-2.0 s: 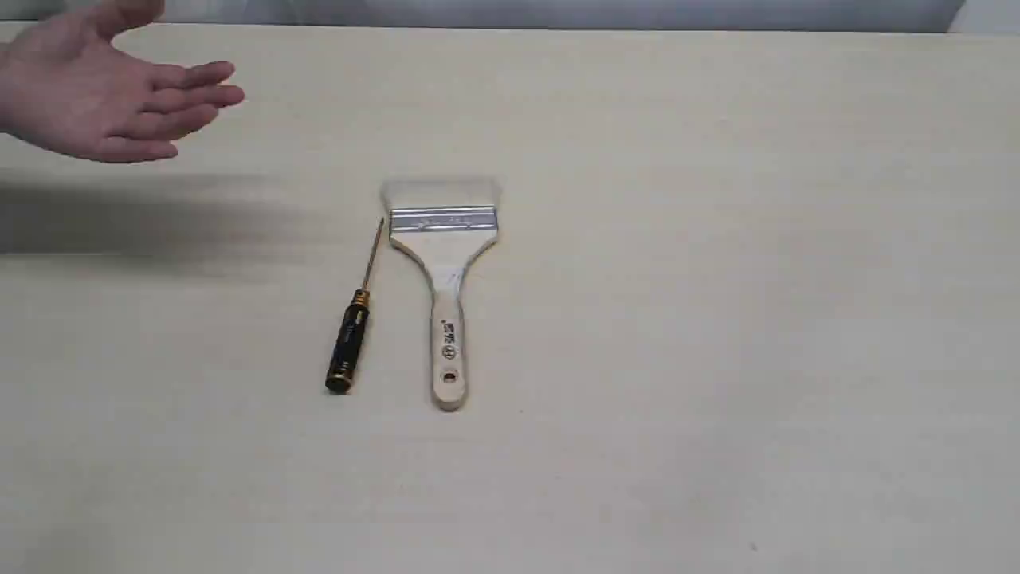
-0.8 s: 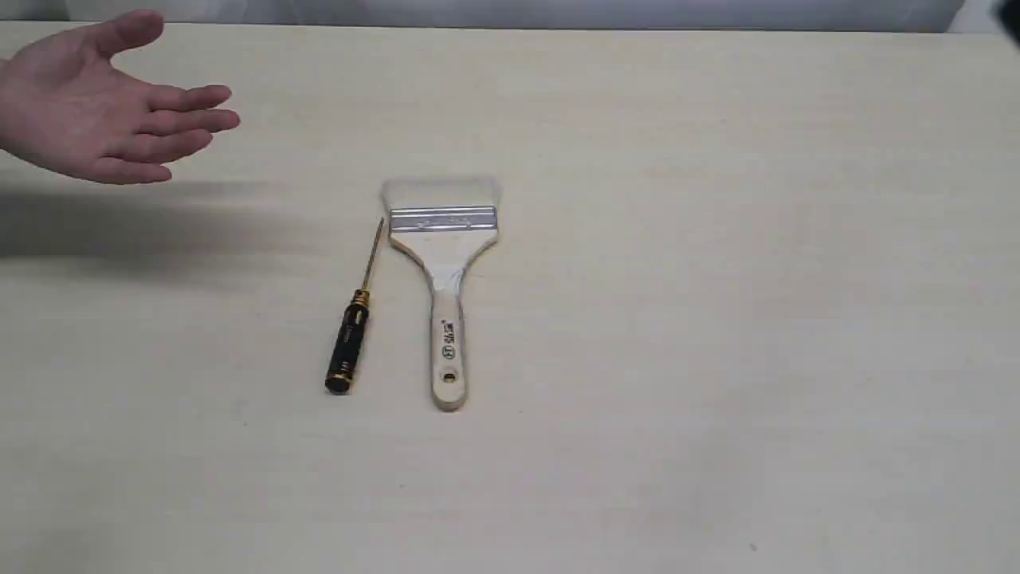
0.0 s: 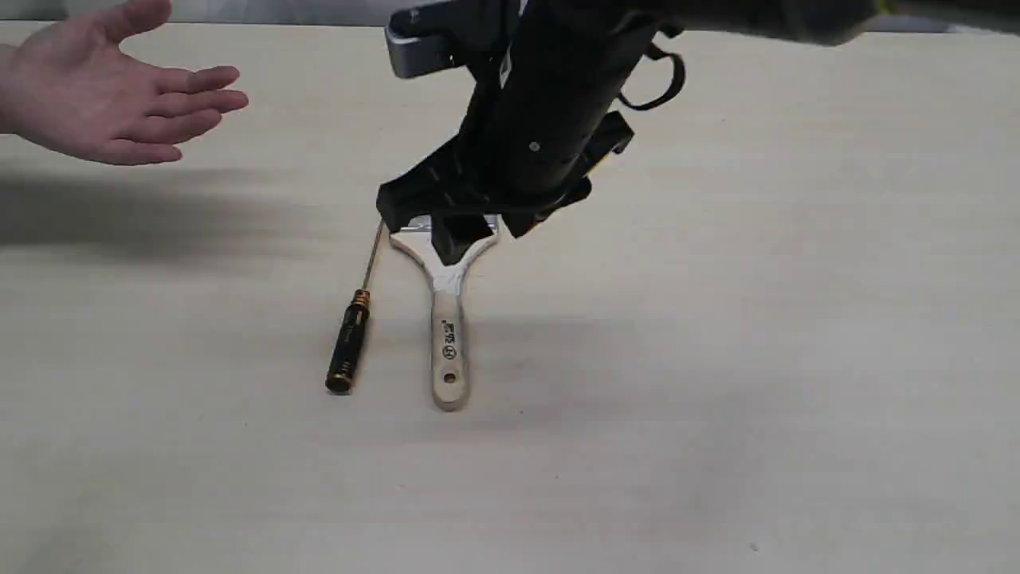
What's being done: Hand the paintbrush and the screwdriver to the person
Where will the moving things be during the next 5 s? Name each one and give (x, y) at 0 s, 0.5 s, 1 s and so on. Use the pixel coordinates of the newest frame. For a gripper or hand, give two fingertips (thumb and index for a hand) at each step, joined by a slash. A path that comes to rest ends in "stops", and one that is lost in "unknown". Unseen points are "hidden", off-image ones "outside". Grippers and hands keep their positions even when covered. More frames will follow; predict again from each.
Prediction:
black and gold screwdriver: (355, 317) (355, 317) (352, 317) (352, 319) (352, 319) (352, 319) (352, 319) (349, 319) (339, 319) (330, 319) (319, 257)
human hand: (167, 6)/(237, 73) (175, 3)/(245, 65) (180, 9)/(249, 74) (207, 0)/(280, 57) (157, 42)/(197, 113) (106, 84)/(113, 168) (56, 126)/(29, 223) outside outside (255, 0)/(351, 62) (269, 0)/(357, 66)
robot's right gripper: (439, 256)/(508, 231) (424, 303)/(488, 283) (418, 308)/(476, 296) (437, 292)/(467, 284) (221, 33)/(262, 31) (158, 130)/(216, 115) (247, 63)/(268, 50) (409, 130)/(436, 104) (365, 292)/(411, 256) (331, 368)/(368, 334) (359, 336)/(378, 318)

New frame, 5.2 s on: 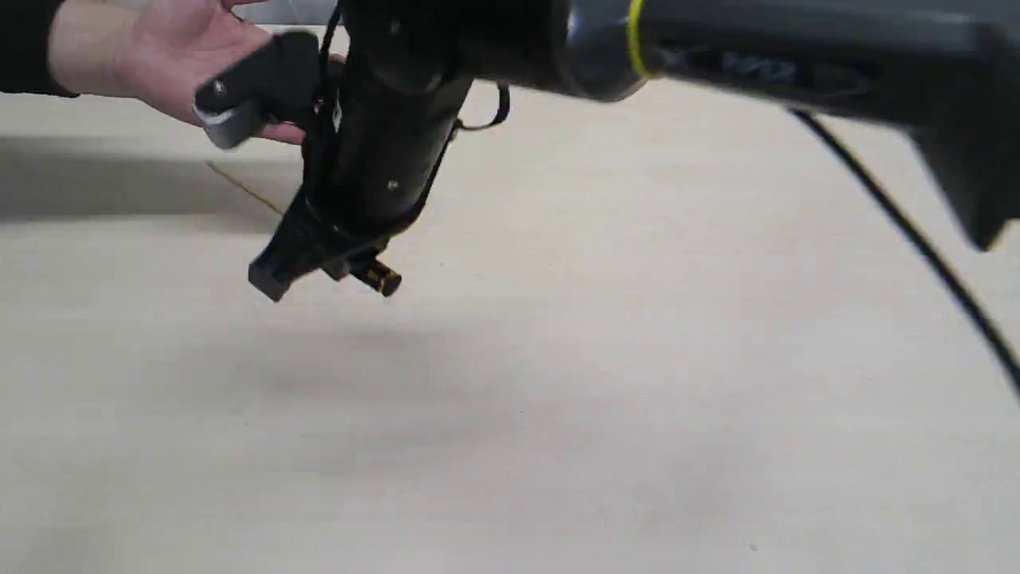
black and gold screwdriver: (314, 233) (247, 61) (229, 131) hidden hidden hidden hidden hidden hidden hidden hidden
human hand: (274, 0)/(360, 67) (263, 29)/(349, 120) (268, 75)/(339, 151) outside outside outside outside outside outside outside outside
robot's right gripper: (330, 270)/(351, 250) (241, 97)/(268, 77) (233, 173)/(277, 137) outside (754, 11)/(761, 6) outside outside outside stops

